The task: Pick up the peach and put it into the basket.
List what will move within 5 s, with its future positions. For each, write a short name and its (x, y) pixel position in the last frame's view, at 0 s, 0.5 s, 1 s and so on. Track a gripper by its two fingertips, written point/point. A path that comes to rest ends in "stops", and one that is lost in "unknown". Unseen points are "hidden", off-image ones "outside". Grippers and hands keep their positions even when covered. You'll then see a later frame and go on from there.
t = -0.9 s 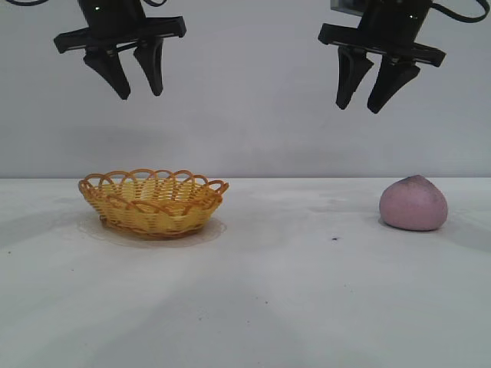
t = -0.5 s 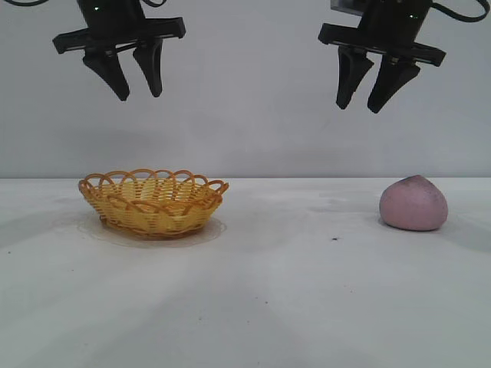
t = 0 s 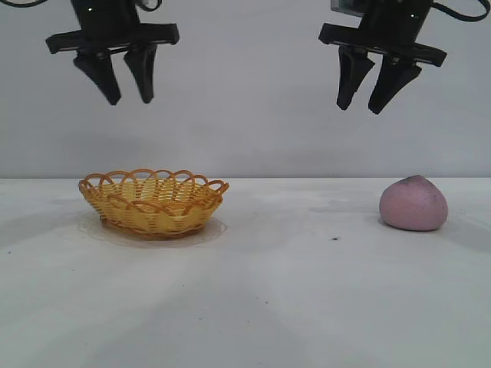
yellow woven basket: (153, 203) (154, 202) (198, 180) (240, 178) (234, 228) stops
pink peach: (413, 204) (413, 204) (413, 204) (413, 204) (413, 204) (413, 204) (413, 204) (413, 204) (413, 204) (413, 204) (378, 177)
left gripper: (114, 103)/(147, 102) (94, 179)/(122, 174) (131, 177)/(148, 162) (163, 194)/(172, 168) (143, 238)/(176, 215) (106, 189)/(163, 158) outside outside outside outside outside
right gripper: (342, 109)/(375, 113) (344, 110)/(376, 114) (345, 111)/(378, 115) (347, 112)/(379, 116) (347, 112)/(380, 116) (347, 112)/(380, 116) (348, 114)/(382, 119) (351, 117)/(385, 122) (355, 119)/(388, 124) (364, 130)/(398, 135) (346, 122)/(376, 124)

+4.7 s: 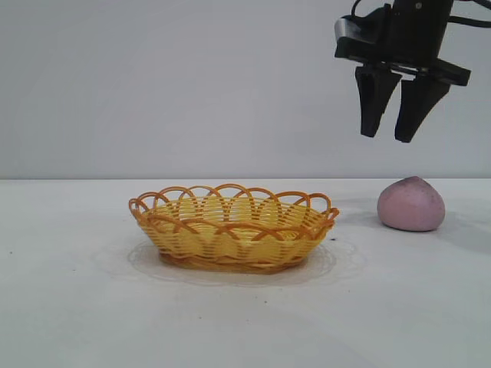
pink peach: (413, 204) (359, 161) (306, 119) (230, 158) (238, 216) (238, 216) (234, 217) stops
right gripper: (368, 136)/(404, 141) (333, 115)/(360, 114) (297, 94)/(316, 87) (226, 140)/(244, 129) (230, 194)/(259, 189) (295, 174)/(329, 173) (401, 151)/(428, 150) (469, 136)/(489, 136) outside outside outside

